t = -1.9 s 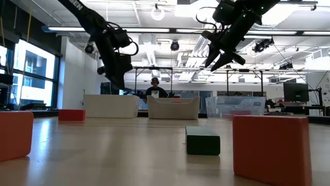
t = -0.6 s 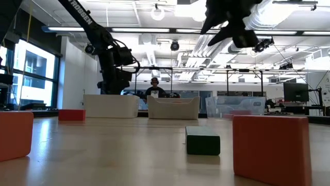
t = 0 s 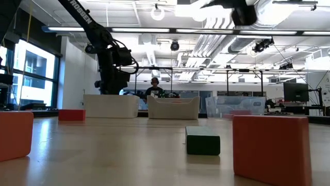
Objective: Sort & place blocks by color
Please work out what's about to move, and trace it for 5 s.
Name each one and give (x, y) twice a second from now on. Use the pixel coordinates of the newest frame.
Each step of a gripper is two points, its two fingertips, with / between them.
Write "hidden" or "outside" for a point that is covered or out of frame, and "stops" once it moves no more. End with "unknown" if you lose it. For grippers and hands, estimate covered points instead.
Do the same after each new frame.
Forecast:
orange block: (272, 150) (272, 150) (272, 150) (272, 150) (272, 150) (272, 150) (272, 150) (272, 150) (265, 140) (190, 95) (155, 61)
long green block: (202, 141) (202, 141) (202, 141) (202, 141) (202, 141) (202, 141) (202, 141) (202, 141) (202, 141) (183, 137) (183, 137)
robot's left gripper: (110, 103)/(114, 104) (112, 87)/(116, 88) (117, 62)/(121, 59) (119, 55)/(122, 52) (118, 55)/(122, 52) (120, 49)/(124, 42) (119, 41)/(122, 32) (119, 41)/(122, 32) (119, 41)/(122, 32) (119, 44)/(122, 38) (119, 51)/(121, 48)
robot's right gripper: outside/(196, 12) outside outside outside/(178, 1) outside/(211, 16) (238, 1)/(255, 38) (262, 76)/(284, 110) (262, 144)/(285, 160) (262, 154)/(272, 159) (184, 101)/(195, 107) (152, 64)/(159, 68)

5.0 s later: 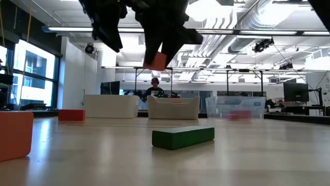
orange block: (155, 61) (156, 67) (165, 74) (174, 80) (180, 88) (184, 96) (187, 100) hidden hidden hidden hidden
robot's left gripper: (119, 51)/(121, 48) (117, 54)/(119, 52) (117, 54)/(120, 52) (117, 53)/(120, 51) (119, 53)/(122, 50) (119, 53)/(122, 50) (119, 53)/(122, 50) (118, 53)/(122, 51) (117, 54)/(120, 52) (115, 55)/(118, 52) (105, 54)/(102, 48)
robot's right gripper: (152, 64)/(159, 68) (152, 70)/(158, 71) (162, 78)/(166, 78) (171, 83)/(174, 84) (178, 88)/(181, 88) (183, 98)/(187, 99) (185, 103)/(189, 104) (182, 102)/(187, 103) (181, 102)/(187, 103) (172, 78)/(177, 80) (171, 74)/(177, 76)

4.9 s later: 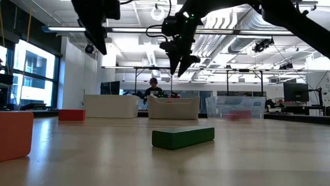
orange block: (13, 136) (13, 136) (13, 136) (13, 136) (13, 136) (13, 136) (13, 136) (14, 136) (23, 130) (64, 103) (106, 75)
robot's left gripper: (106, 54)/(106, 48) (96, 63)/(87, 57) (107, 47)/(92, 37) (95, 45)/(70, 30) (91, 64)/(57, 48) (58, 108)/outside (61, 114)/(1, 112) (56, 126)/outside (53, 125)/(19, 125) (88, 108)/(74, 107) (116, 75)/(108, 75)
robot's right gripper: (172, 74)/(178, 77) (168, 73)/(175, 75) (166, 72)/(174, 74) (166, 72)/(173, 74) (166, 72)/(173, 74) (165, 72)/(172, 74) (164, 71)/(172, 74) (164, 71)/(171, 74) (163, 71)/(171, 73) (164, 71)/(171, 74) (167, 72)/(175, 74)

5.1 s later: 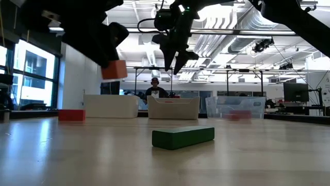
orange block: (114, 70) (128, 59) (131, 61) (135, 57) (140, 50) (141, 48) (144, 49) (161, 64) (175, 75) (180, 89) (183, 102)
robot's left gripper: (121, 69)/(114, 69) (131, 56)/(128, 56) (130, 59)/(129, 60) (134, 53)/(135, 54) (137, 47)/(139, 48) (139, 44)/(141, 43) (139, 44)/(142, 44) (137, 44)/(141, 44) (136, 45)/(141, 44) (130, 55)/(135, 53) (122, 63)/(126, 63)
robot's right gripper: (167, 71)/(174, 74) (164, 70)/(173, 74) (144, 54)/(151, 63) (140, 47)/(146, 58) (140, 42)/(145, 53) (139, 43)/(143, 50) (140, 44)/(143, 50) (158, 63)/(161, 67) (175, 76)/(177, 76) (178, 90)/(180, 90) (180, 103)/(182, 103)

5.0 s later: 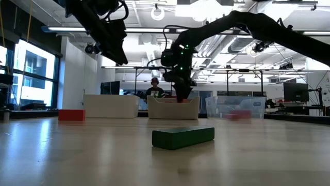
red block: (72, 115) (72, 115) (72, 115) (72, 115) (72, 115) (72, 115) (72, 115) (75, 114) (80, 112) (87, 107) (102, 87)
robot's left gripper: (122, 63)/(126, 63) (108, 76)/(112, 76) (93, 88)/(95, 89) (88, 91)/(88, 91) (86, 91)/(86, 91) (69, 104)/(68, 104) (71, 108)/(67, 109) (66, 118)/(62, 120) (72, 117)/(70, 118) (81, 112)/(79, 112) (96, 94)/(96, 93)
robot's right gripper: (180, 103)/(182, 103) (181, 107)/(184, 107) (180, 108)/(184, 107) (175, 100)/(179, 100) (171, 92)/(177, 93) (164, 75)/(170, 78) (158, 71)/(166, 75) (155, 70)/(163, 73) (155, 69)/(163, 73) (156, 62)/(164, 66) (154, 51)/(161, 58)

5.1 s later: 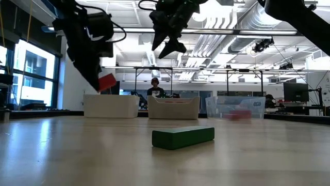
red block: (105, 83) (121, 69) (127, 63) (132, 51) (136, 42) (135, 44) (139, 50) (155, 55) (171, 61) (188, 66) (212, 69)
robot's left gripper: (100, 90)/(99, 89) (118, 76)/(118, 76) (125, 70)/(125, 71) (130, 60)/(130, 61) (134, 50)/(134, 51) (133, 51)/(133, 52) (133, 51)/(133, 52) (131, 52)/(133, 53) (131, 52)/(133, 53) (129, 53)/(131, 54) (131, 51)/(133, 52)
robot's right gripper: (153, 50)/(159, 58) (141, 36)/(149, 48) (137, 33)/(146, 46) (133, 34)/(144, 46) (133, 37)/(144, 47) (135, 38)/(140, 44) (140, 42)/(145, 48) (160, 56)/(165, 59) (182, 63)/(185, 63) (189, 63)/(191, 63) (218, 66)/(220, 65)

